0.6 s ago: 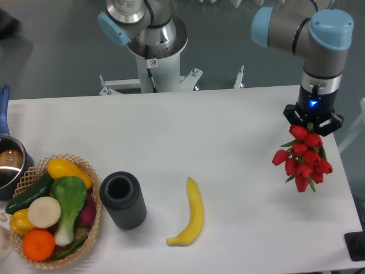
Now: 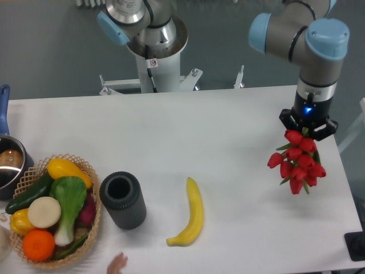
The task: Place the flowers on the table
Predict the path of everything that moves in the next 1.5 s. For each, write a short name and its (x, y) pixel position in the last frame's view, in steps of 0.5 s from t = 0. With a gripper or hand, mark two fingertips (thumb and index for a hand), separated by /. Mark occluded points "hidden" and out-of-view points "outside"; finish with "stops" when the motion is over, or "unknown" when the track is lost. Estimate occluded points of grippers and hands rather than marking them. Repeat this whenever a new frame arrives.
red tulip bouquet: (298, 160) (274, 174) (260, 175) (249, 176)
dark ribbed cylindrical vase: (123, 200) (125, 190) (122, 179) (120, 171)
black robot gripper: (300, 134)/(310, 137) (278, 154)/(288, 157) (266, 156)/(289, 164) (256, 158)/(289, 169)
human hand: (128, 273)/(126, 257) (147, 231)/(141, 215) outside outside

